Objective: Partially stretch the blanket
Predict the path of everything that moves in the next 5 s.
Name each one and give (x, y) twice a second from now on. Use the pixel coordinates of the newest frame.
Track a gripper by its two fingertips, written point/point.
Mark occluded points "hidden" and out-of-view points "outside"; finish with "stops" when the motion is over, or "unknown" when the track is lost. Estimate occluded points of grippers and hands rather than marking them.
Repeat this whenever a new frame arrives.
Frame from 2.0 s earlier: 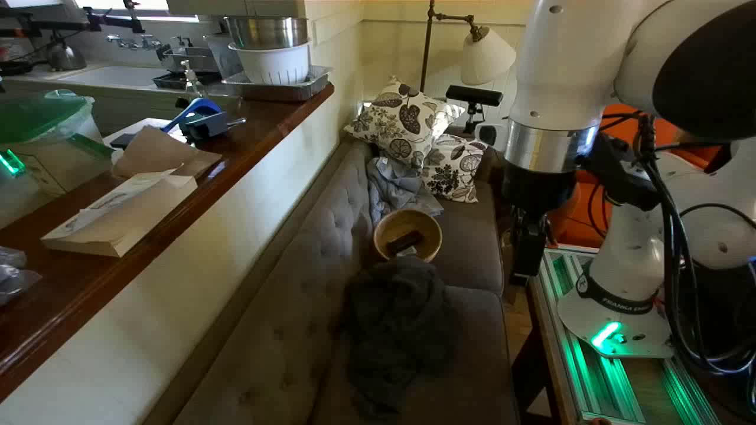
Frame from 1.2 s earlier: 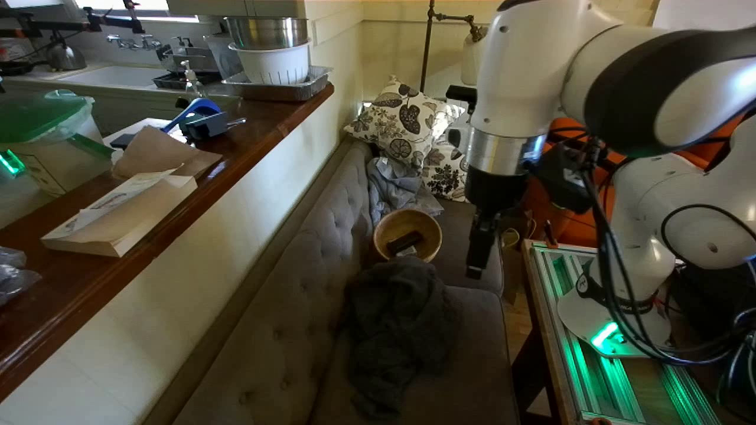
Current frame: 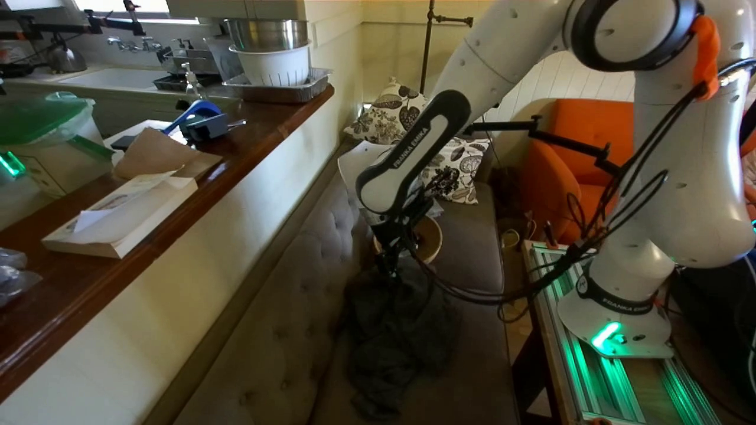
gripper: (416, 256)/(400, 278) (413, 272)/(395, 294) (414, 284)/(396, 303) (434, 307)/(418, 327) (432, 318)/(422, 343) (429, 315)/(428, 344) (416, 321)/(418, 349) (412, 323)/(414, 351) (403, 317)/(404, 346) (404, 314)/(404, 340) (405, 322)/(405, 333)

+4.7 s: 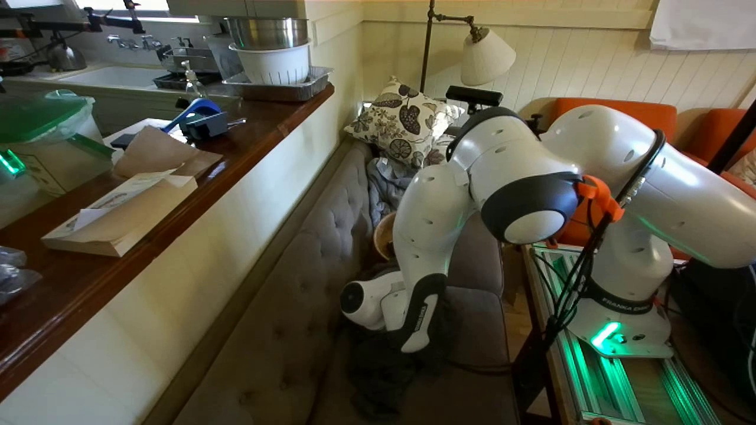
dark gray blanket: (397, 329) (397, 332) (397, 334) (398, 346) (400, 359) (401, 366) stops
gripper: (406, 319)/(405, 338) (405, 324)/(405, 327) (408, 339)/(408, 341) (411, 384)/(412, 387) outside outside (370, 344)/(383, 374) (379, 280)/(379, 305) (403, 285)/(395, 308) (417, 310)/(406, 325) (414, 319)/(408, 325)

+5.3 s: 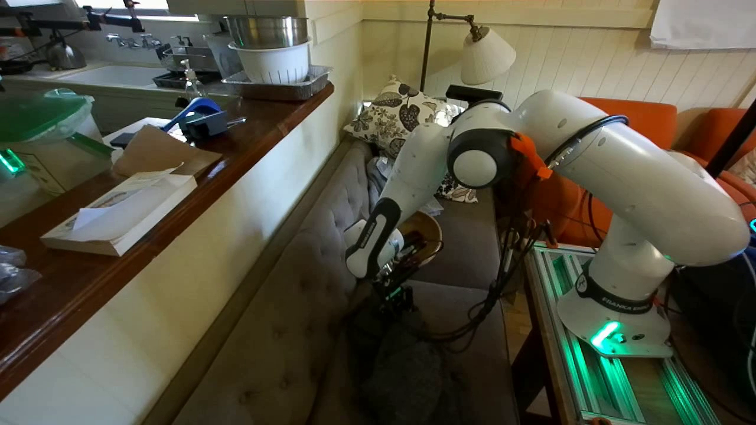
dark gray blanket: (403, 367) (400, 355) (399, 342) (401, 334) stops
gripper: (412, 319)/(407, 323) (391, 282)/(388, 284) (393, 244)/(390, 245) (408, 222)/(402, 225) (416, 237)/(398, 245) (410, 262)/(386, 269) (377, 308)/(351, 309) (361, 298)/(336, 301) (356, 270)/(334, 280) (372, 267)/(354, 284) (383, 273)/(368, 291)

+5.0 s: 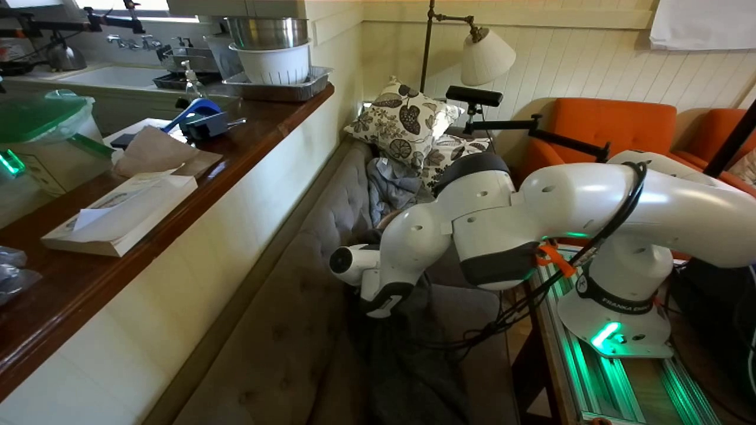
gripper: (383, 273)/(368, 291) (381, 281)/(375, 289) (378, 272)/(377, 273) (417, 223)/(416, 224) (455, 213)/(454, 214) (464, 218)/(457, 228) (453, 245)/(438, 267) (423, 305)/(399, 322) (382, 312)/(355, 321) (363, 306)/(338, 310) (363, 287)/(340, 295)

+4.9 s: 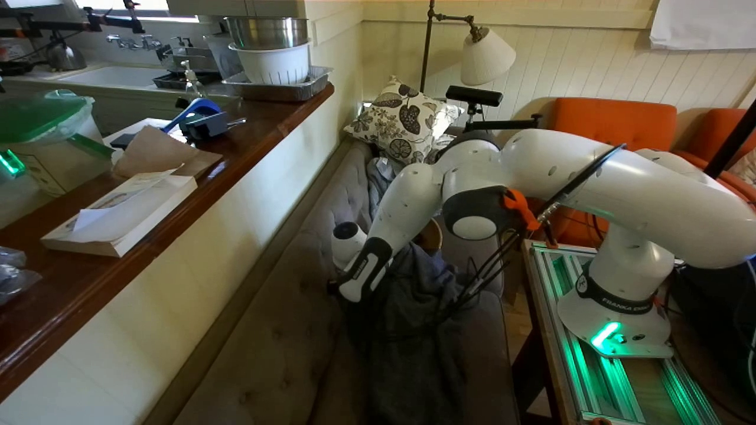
dark gray blanket: (409, 325) (409, 325) (409, 325) (409, 325) (407, 324) (406, 325) (404, 325) (395, 326) (385, 327) (375, 328) (361, 328)
gripper: (362, 289)/(338, 295) (379, 292)/(359, 303) (386, 298)/(372, 308) (382, 304)/(379, 306) (375, 298)/(373, 299) (369, 277)/(367, 278) (362, 274)/(360, 274) (358, 275)/(356, 275) (318, 285)/(316, 285) (285, 269)/(283, 268) (269, 266)/(260, 258)

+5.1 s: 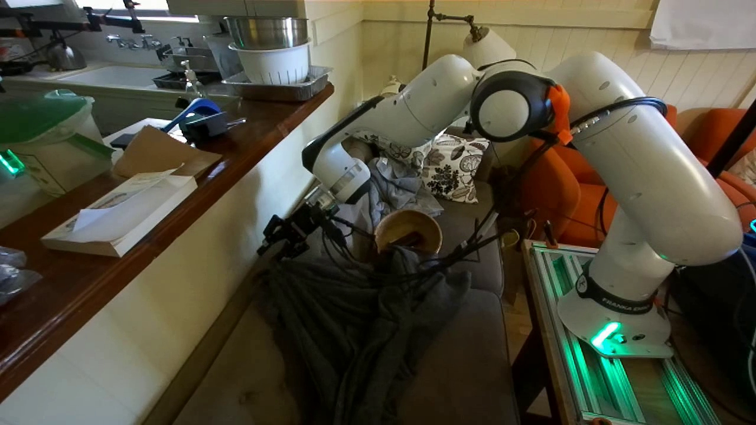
dark gray blanket: (359, 328) (370, 332) stops
gripper: (273, 264)/(261, 256) (317, 239)/(294, 231) (365, 237)/(341, 237) (405, 257)/(383, 265) (403, 258)/(381, 265) (426, 264)/(404, 270) (438, 288)/(418, 294) (430, 293)/(411, 299) (417, 303)/(395, 304) (417, 325)/(396, 327) (404, 341)/(387, 343)

